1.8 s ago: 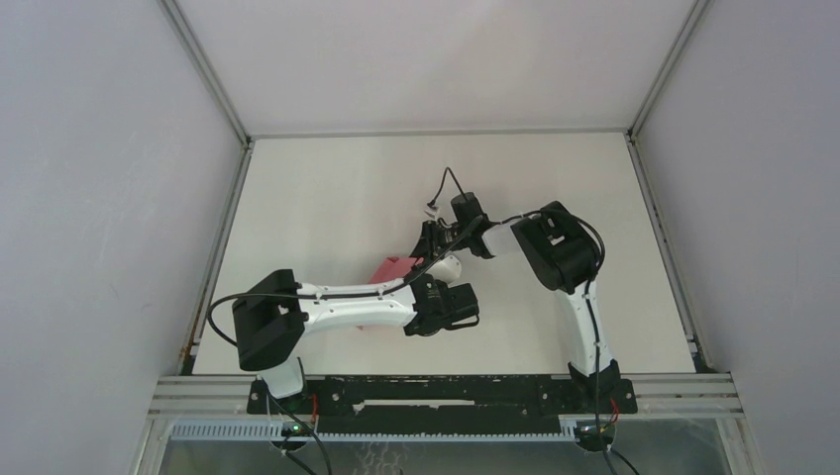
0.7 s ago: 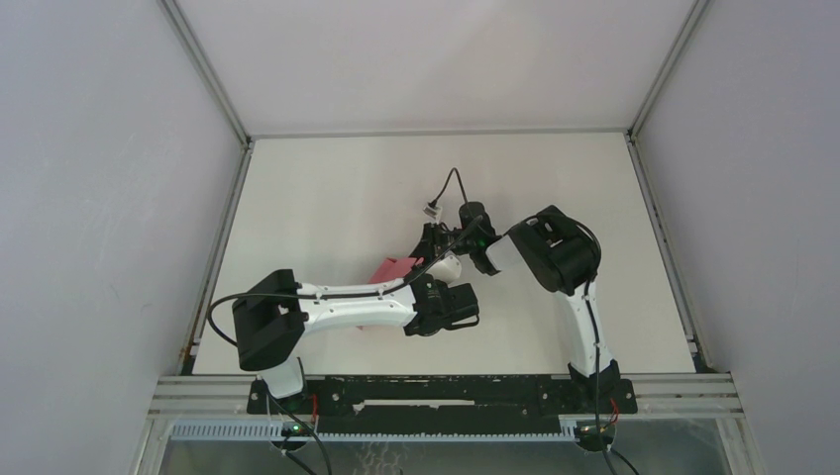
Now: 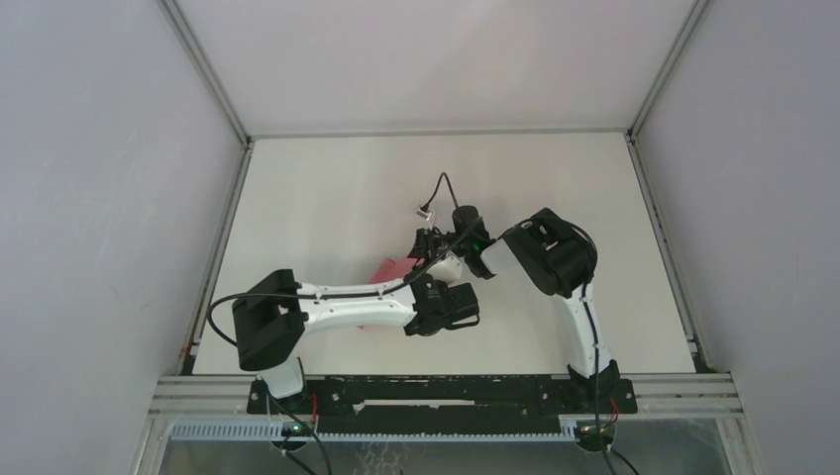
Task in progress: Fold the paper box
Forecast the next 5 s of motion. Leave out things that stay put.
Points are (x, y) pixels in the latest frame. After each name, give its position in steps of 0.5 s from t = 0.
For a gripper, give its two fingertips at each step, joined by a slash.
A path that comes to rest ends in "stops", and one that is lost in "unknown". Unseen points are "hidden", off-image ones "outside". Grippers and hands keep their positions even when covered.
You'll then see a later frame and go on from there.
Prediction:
pink paper box: (395, 293) (394, 293) (394, 293) (392, 293) (391, 292) (388, 291) (380, 291) (394, 280) (410, 316) stops
robot's left gripper: (391, 286)/(391, 286) (392, 287)/(392, 287) (393, 287)/(393, 287) (392, 287)/(392, 287) (391, 288)/(391, 288) (393, 292)/(393, 292) (390, 294)/(390, 294) (392, 266)/(392, 266) (409, 314)/(409, 314) (413, 306)/(413, 306) (413, 303)/(413, 303)
robot's right gripper: (395, 273)/(397, 273) (392, 277)/(395, 276) (392, 277)/(397, 274) (391, 275)/(397, 270) (389, 273)/(394, 267) (386, 272)/(391, 265) (387, 270)/(393, 261) (427, 244)/(439, 237) (467, 250)/(484, 248) (464, 280)/(481, 274) (455, 293)/(468, 284)

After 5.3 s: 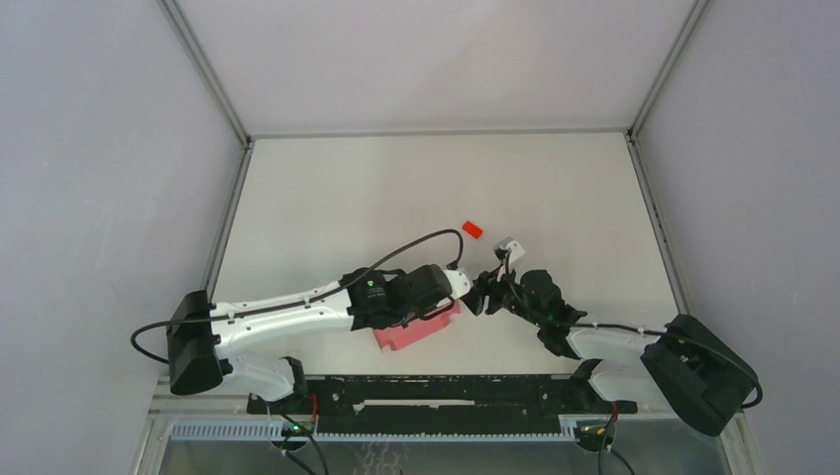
robot's left gripper: (410, 298)/(410, 298) (407, 299)/(407, 299) (417, 298)/(417, 298) (419, 300)/(419, 300) (423, 302)/(423, 302) (424, 307)/(424, 307) (426, 310)/(426, 310) (428, 312)/(428, 312) (427, 313)/(427, 313) (424, 313)/(424, 313) (420, 311)/(420, 311)
robot's right gripper: (456, 291)/(469, 283) (461, 290)/(473, 284) (451, 294)/(459, 288) (449, 299)/(458, 292) (442, 302)/(450, 295) (442, 301)/(450, 294) (447, 300)/(455, 294) (448, 302)/(456, 296) (438, 304)/(445, 297) (434, 297)/(444, 289) (428, 291)/(433, 287)

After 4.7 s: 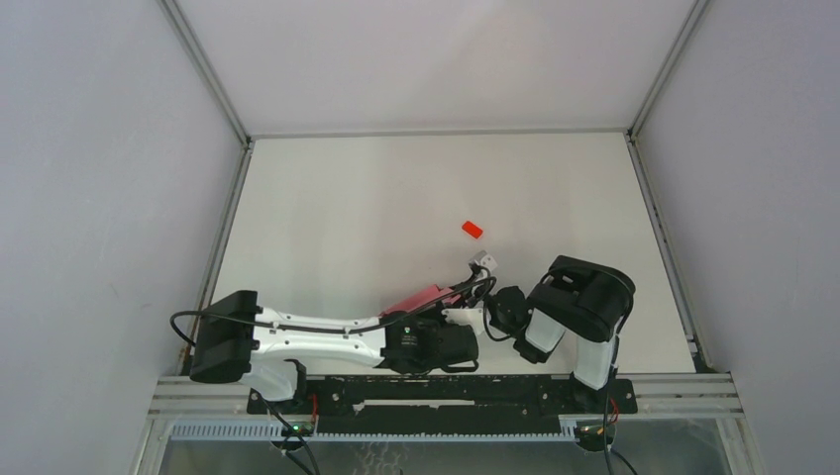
pink paper box: (421, 312) (418, 308) (415, 304) (411, 299) (408, 296) (414, 293) (421, 297) (427, 314) (423, 306) (423, 296) (424, 289)
robot's left gripper: (423, 312)/(423, 312) (419, 311)/(419, 311) (413, 309)/(413, 309) (415, 305)/(417, 308) (411, 300)/(416, 306) (357, 249)/(370, 254) (374, 269)/(384, 271) (403, 271)/(412, 274) (420, 282)/(426, 284) (415, 277)/(420, 279) (388, 280)/(394, 280)
robot's right gripper: (431, 294)/(439, 288) (428, 289)/(433, 286) (423, 285)/(426, 283) (426, 280)/(428, 280) (432, 278)/(433, 278) (439, 286)/(439, 286) (442, 284)/(442, 284) (432, 311)/(432, 311) (428, 299)/(428, 299) (424, 288)/(424, 288) (447, 284)/(447, 284)

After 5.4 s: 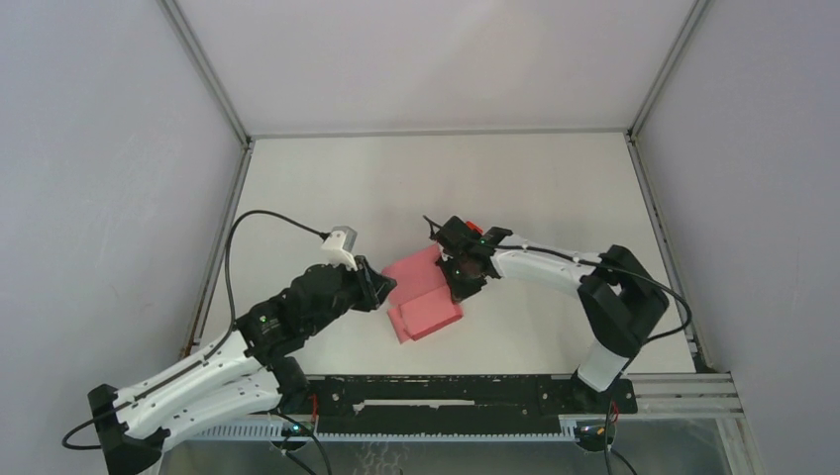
pink paper box: (424, 293) (430, 302) (432, 293) (437, 288) (440, 285) (443, 281) (447, 278) (450, 277) (449, 274) stops
robot's left gripper: (390, 280)/(394, 280) (407, 293)/(411, 293) (446, 306)/(448, 306) (449, 304)/(449, 304) (437, 314)/(437, 314) (447, 306)/(447, 306) (455, 306)/(455, 306) (458, 306)/(458, 306) (458, 304)/(458, 304) stops
robot's right gripper: (456, 300)/(456, 300) (466, 303)/(466, 303) (467, 300)/(467, 300) (471, 297)/(473, 296) (473, 296)/(474, 295) (475, 292)/(478, 291) (477, 289)/(482, 287) (482, 284)/(485, 283) (480, 280)/(483, 279) (482, 273)/(483, 273) (483, 272)/(485, 271)

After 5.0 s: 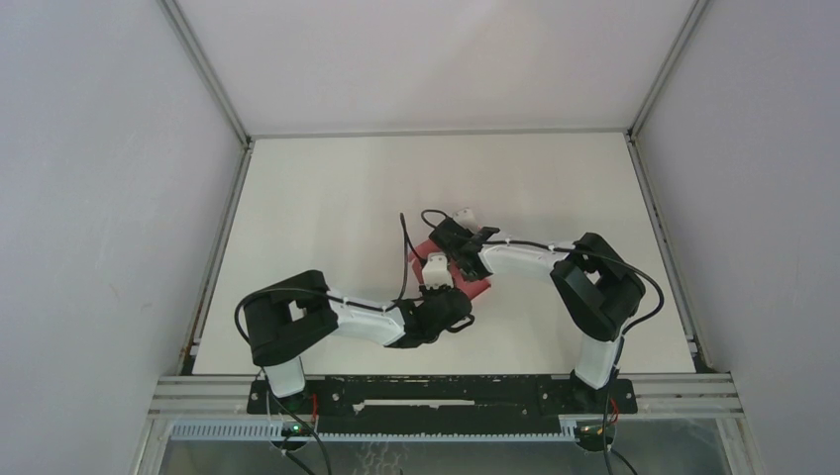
pink paper box: (449, 269) (451, 267) (451, 265) (451, 265) (450, 266) (456, 265) (467, 263) (466, 267) stops
robot's left gripper: (459, 299)/(459, 299) (460, 301)/(460, 301) (461, 299)/(461, 299) (455, 300)/(455, 300) (450, 299)/(450, 299) (448, 297)/(448, 297) (446, 290)/(446, 290) (452, 287)/(452, 287) (447, 271)/(447, 271) (397, 288)/(397, 288) (423, 292)/(426, 292)
robot's right gripper: (482, 271)/(485, 271) (483, 269)/(485, 268) (484, 268)/(486, 267) (484, 265)/(488, 263) (480, 272)/(483, 272) (479, 282)/(485, 282) (478, 291)/(489, 290) (493, 290)/(497, 290) stops

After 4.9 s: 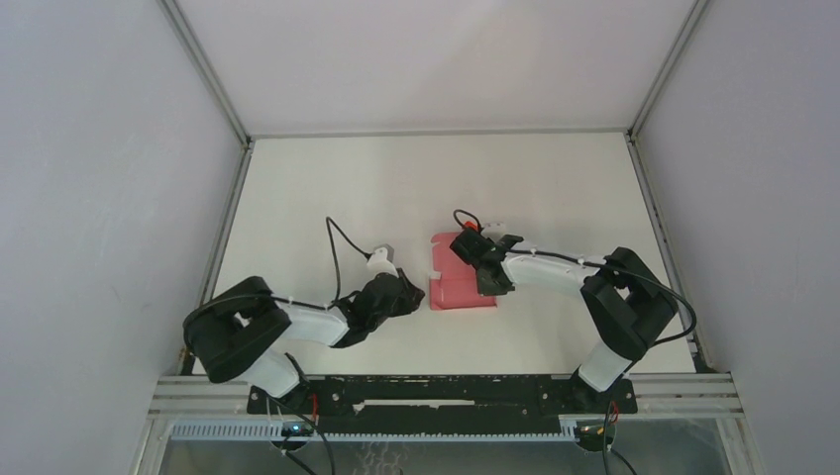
pink paper box: (463, 270) (467, 272) (465, 272) (461, 271) (456, 273) (454, 274) (451, 272) (444, 274) stops
robot's right gripper: (497, 290)/(497, 290) (498, 293)/(498, 293) (496, 292)/(496, 292) (492, 291)/(492, 291) (488, 291)/(488, 291) (487, 293)/(487, 293) (484, 290)/(484, 290) (476, 293)/(476, 293) stops

